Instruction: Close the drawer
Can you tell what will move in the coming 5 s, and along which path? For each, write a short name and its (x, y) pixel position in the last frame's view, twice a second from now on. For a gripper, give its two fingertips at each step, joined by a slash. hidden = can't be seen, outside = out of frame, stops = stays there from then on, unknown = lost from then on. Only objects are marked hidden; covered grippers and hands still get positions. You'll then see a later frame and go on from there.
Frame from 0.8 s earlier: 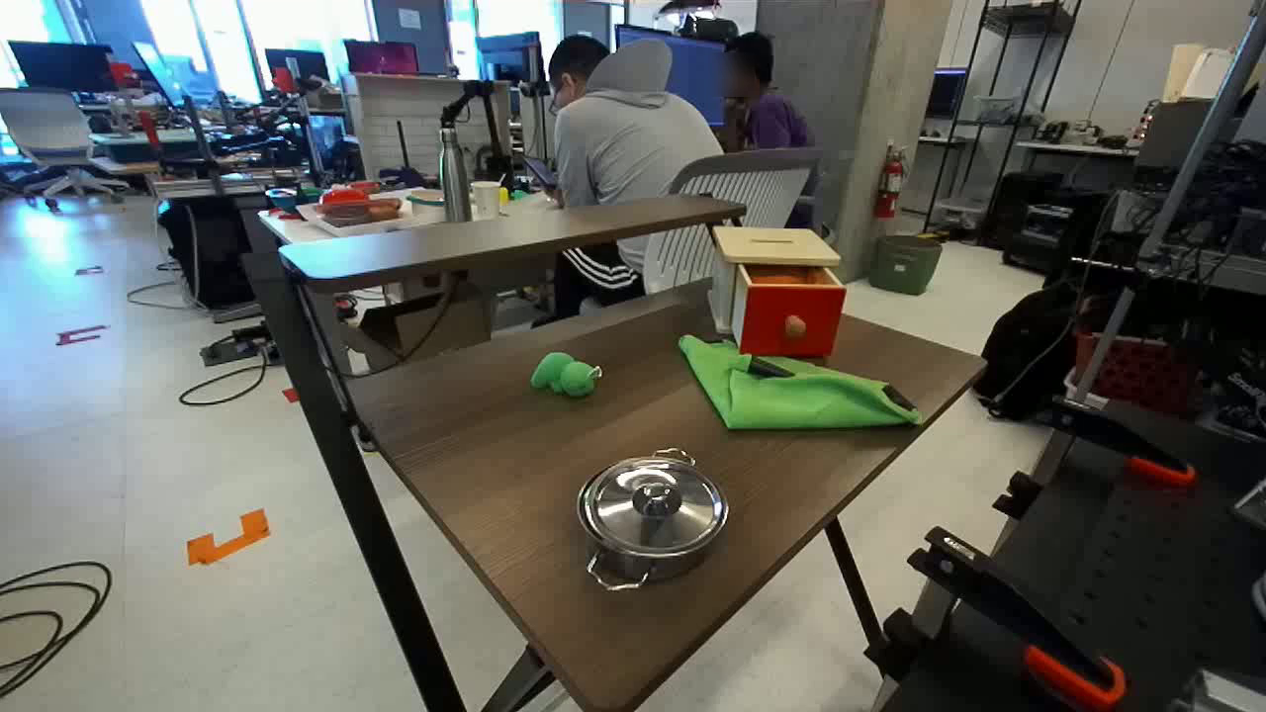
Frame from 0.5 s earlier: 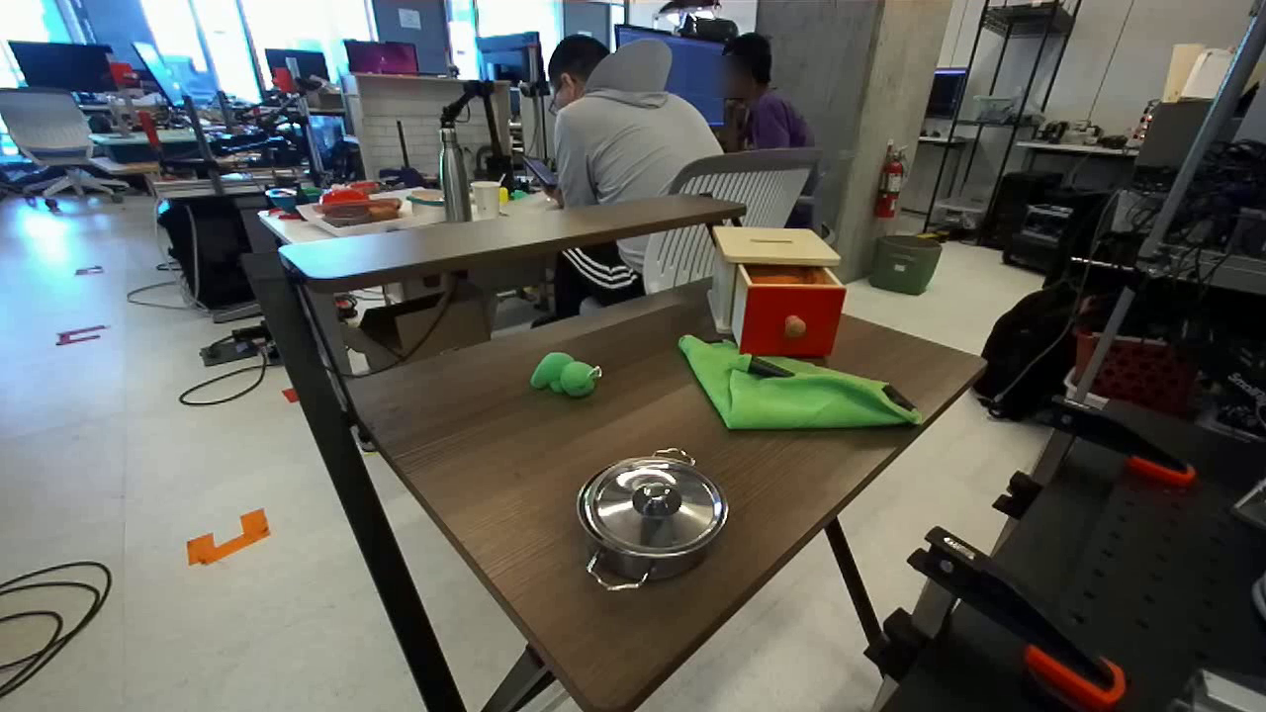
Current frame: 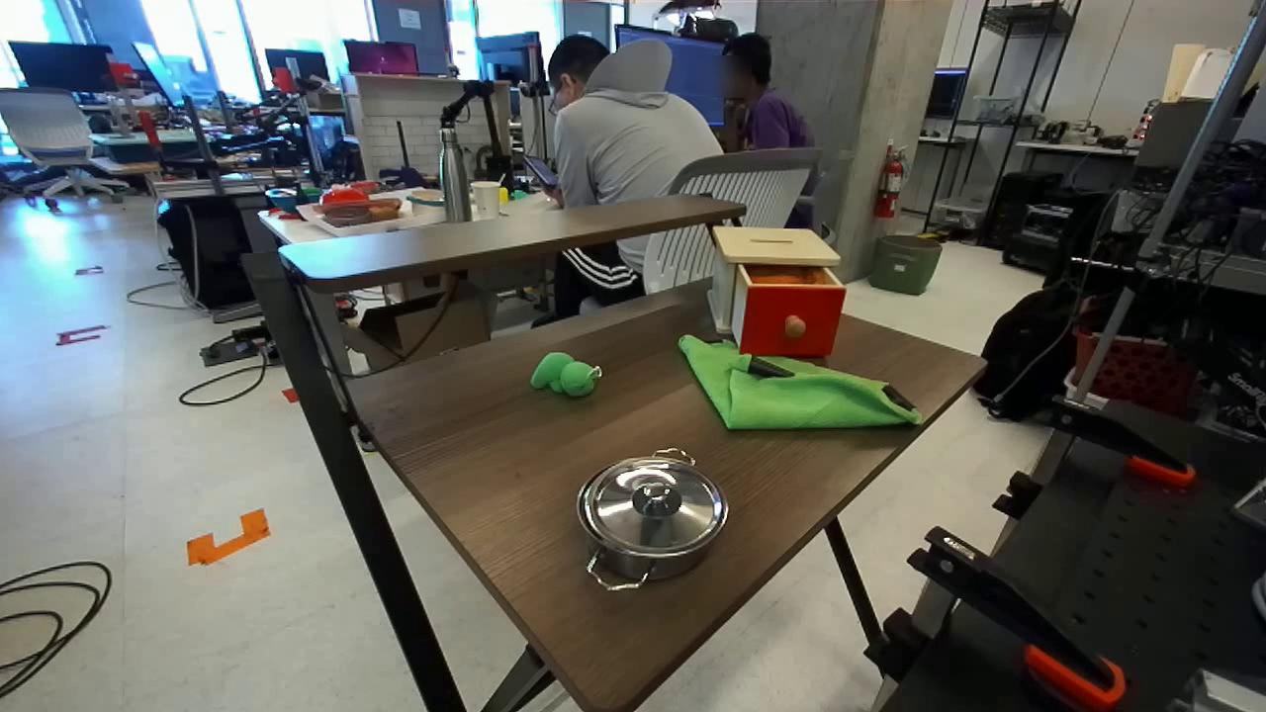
black robot gripper: outside outside outside (862, 248)/(965, 248) (807, 291)/(907, 293) (793, 304)/(884, 308) (788, 301)/(874, 305) (782, 299)/(864, 303) (773, 300)/(854, 302) (773, 292)/(852, 294) (772, 285)/(850, 287)

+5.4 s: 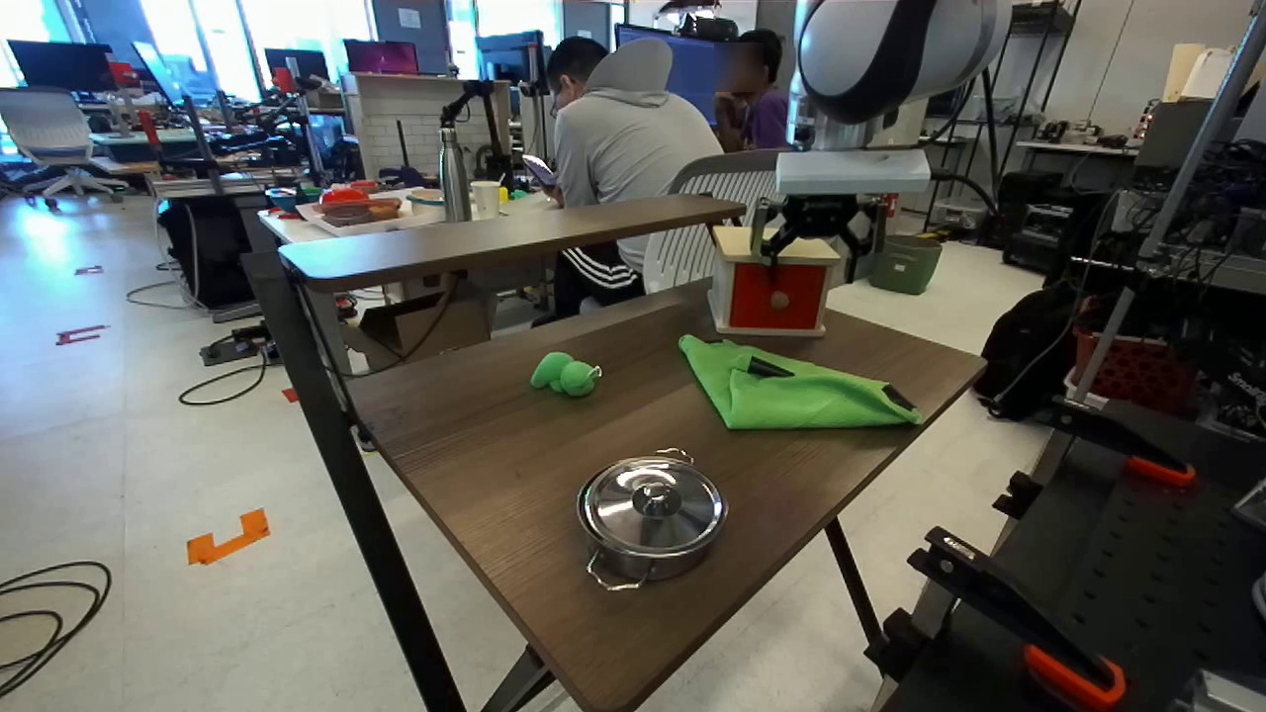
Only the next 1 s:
black robot gripper: (772, 279)/(849, 281) (799, 234)/(876, 233) (815, 208)/(892, 204)

